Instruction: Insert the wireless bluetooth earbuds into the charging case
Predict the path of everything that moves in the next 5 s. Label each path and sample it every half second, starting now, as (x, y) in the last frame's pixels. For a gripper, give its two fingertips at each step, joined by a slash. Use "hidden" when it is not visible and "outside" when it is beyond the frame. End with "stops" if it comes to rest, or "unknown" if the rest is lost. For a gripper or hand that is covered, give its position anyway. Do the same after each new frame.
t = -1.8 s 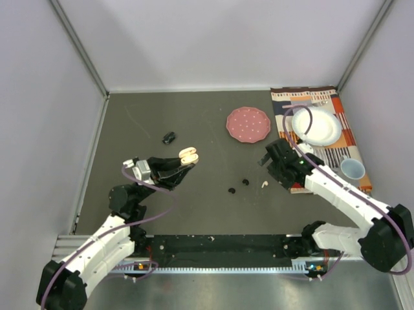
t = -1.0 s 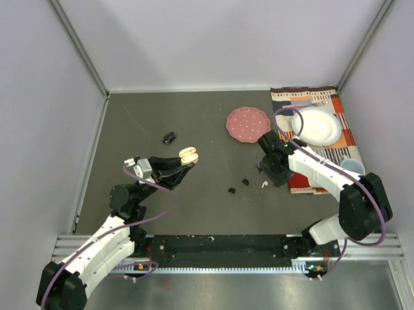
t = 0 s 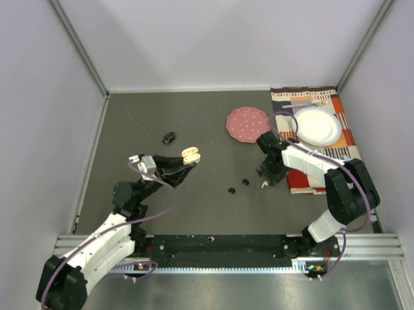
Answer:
cream charging case: (191, 155) (191, 155) (191, 155) (191, 155) (192, 155) (193, 155) (193, 155) (195, 156) (196, 155) (200, 156) (202, 156)
white earbud: (265, 185) (265, 185) (265, 185) (265, 185) (267, 182) (268, 172) (267, 157) (257, 152) (236, 150) (222, 151) (210, 155)
robot's left gripper: (193, 157)/(195, 162) (193, 157)/(195, 162) (192, 157)/(195, 162) (192, 157)/(195, 162) (193, 157)/(195, 162) (195, 156)/(198, 161) (195, 157)/(198, 162) (196, 158)/(199, 163) (197, 157)/(200, 162) (202, 158)/(205, 163) (204, 157)/(207, 163)
robot's right gripper: (263, 176)/(271, 183) (264, 180)/(270, 186) (265, 182)/(269, 185) (266, 182)/(268, 184) (266, 181)/(269, 182) (270, 166)/(272, 167) (270, 152)/(272, 153) (261, 145)/(263, 145) (237, 145)/(239, 144) (224, 146)/(225, 145) (211, 151)/(213, 150)

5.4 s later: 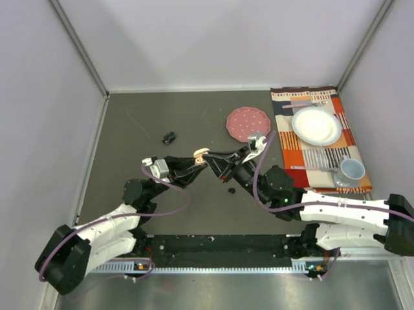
cream charging case: (202, 156) (202, 156) (202, 157) (202, 158) (202, 158) (200, 157) (200, 157) (199, 156) (199, 155) (197, 150) (194, 148)
white earbud: (202, 158) (198, 160) (197, 160) (197, 162) (197, 163) (196, 162) (195, 162) hidden (195, 160) (195, 154) (191, 153)
robot's left gripper: (204, 158)/(207, 163) (204, 158)/(206, 164) (204, 159)/(206, 164) (203, 160)/(206, 165) (203, 160)/(206, 165) (202, 159)/(205, 164) (202, 159)/(205, 164) (202, 159)/(204, 164) (200, 158)/(203, 163) (199, 146)/(203, 151) (196, 141)/(199, 146)
robot's right gripper: (205, 154)/(206, 152) (200, 156)/(202, 155) (199, 156)/(201, 154) (199, 157)/(201, 156) (199, 159)/(202, 158) (197, 158)/(202, 156) (197, 158)/(203, 155) (193, 158)/(198, 155) (196, 153)/(212, 143) (223, 98)/(245, 97) (233, 118)/(253, 122)

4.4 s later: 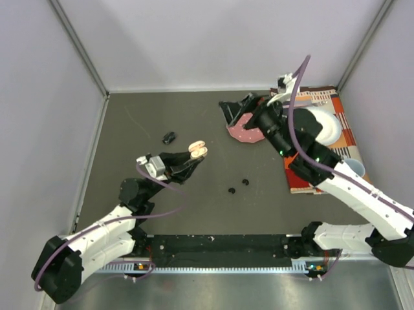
cream charging case: (198, 150) (194, 148) (198, 150) (211, 156) (214, 157) (215, 156) (215, 155) (215, 155) (219, 158) (219, 158) (220, 144)
white earbud: (195, 154) (192, 153) (195, 155) (208, 160) (210, 161) (211, 160) (211, 159) (211, 158) (215, 161) hidden hidden
robot's left gripper: (200, 151)/(203, 156) (195, 138)/(199, 143) (199, 152)/(202, 158) (213, 158)/(215, 164) (216, 159)/(218, 164) (216, 158)/(218, 164) (217, 157)/(218, 163) (217, 156)/(218, 161) (221, 159)/(222, 165) (220, 157)/(222, 162) (220, 140)/(223, 144)
robot's right gripper: (220, 101)/(242, 99) (233, 113)/(252, 118) (234, 129)/(255, 132) (217, 138)/(235, 137) (212, 140)/(229, 138) (211, 141)/(228, 138) (212, 141)/(228, 137) (214, 141)/(231, 136) (215, 144)/(232, 138) (216, 148)/(233, 141) (239, 133)/(262, 132)

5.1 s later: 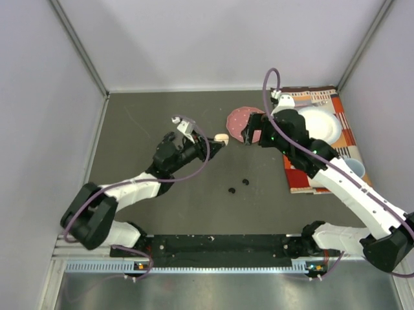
cream charging case: (221, 139) (229, 154) (229, 158) (229, 161) stops
robot's left gripper: (221, 141)/(224, 143) (229, 158)/(232, 157) (229, 160)/(232, 159) (229, 163)/(232, 161) (225, 163)/(231, 159) (209, 161)/(219, 158) (189, 147)/(201, 146) (154, 140)/(170, 137) (160, 130)/(174, 131) (162, 141)/(170, 143) (160, 140)/(169, 142)
robot's right gripper: (243, 132)/(267, 131) (265, 128)/(287, 133) (265, 128)/(287, 133) (264, 130)/(286, 135) (265, 130)/(286, 136) (265, 132)/(287, 137) (263, 135)/(285, 138) (260, 137)/(282, 139) (259, 137)/(280, 140) stops

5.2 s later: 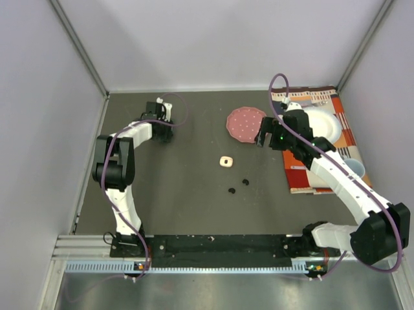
black charging case: (168, 137) (168, 135) (170, 135) (172, 134) (180, 140) (196, 156) (200, 166) (198, 169) (198, 171) (201, 173) (209, 172)
robot's left gripper: (159, 138)/(168, 140) (161, 135)/(173, 138) (164, 138)/(172, 140) (164, 144)/(171, 145) (179, 141)/(186, 146) (193, 157)/(198, 165) (196, 161)/(202, 170) (196, 167)/(201, 176) (195, 167)/(201, 176) (197, 169)/(203, 179) (198, 167)/(207, 182)
robot's right gripper: (256, 139)/(278, 141) (255, 139)/(277, 141) (255, 140)/(276, 141) (254, 139)/(276, 141) (241, 134)/(258, 139) (226, 154)/(237, 151) (208, 174)/(222, 166) (202, 168)/(212, 163) (200, 169)/(204, 166) (203, 171)/(206, 170) (213, 171)/(215, 169)

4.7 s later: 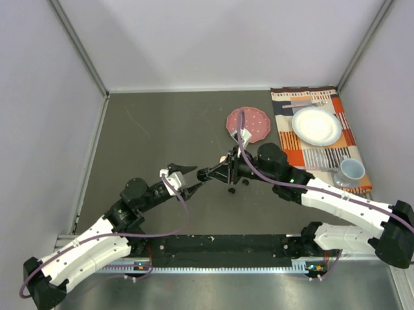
black charging case: (204, 174) (214, 171) (221, 172) (226, 173) (225, 174) (226, 173) (224, 171) (223, 169) (221, 170) (214, 168) (212, 166)
robot's left gripper: (198, 168)/(205, 181) (196, 165)/(207, 182) (194, 161)/(209, 181) (198, 158)/(207, 179) (215, 165)/(216, 183) (221, 166)/(221, 177) (223, 169)/(222, 175) (223, 171)/(222, 174) (218, 168)/(218, 174) (211, 167)/(213, 172) (210, 165)/(212, 170)
robot's right gripper: (208, 173)/(210, 171) (218, 170)/(220, 167) (225, 173)/(227, 170) (232, 173)/(233, 169) (231, 174)/(231, 170) (231, 173)/(231, 169) (229, 171)/(230, 168) (228, 170)/(229, 167) (225, 173)/(232, 159) (225, 158)/(232, 152) (216, 161)/(222, 164)

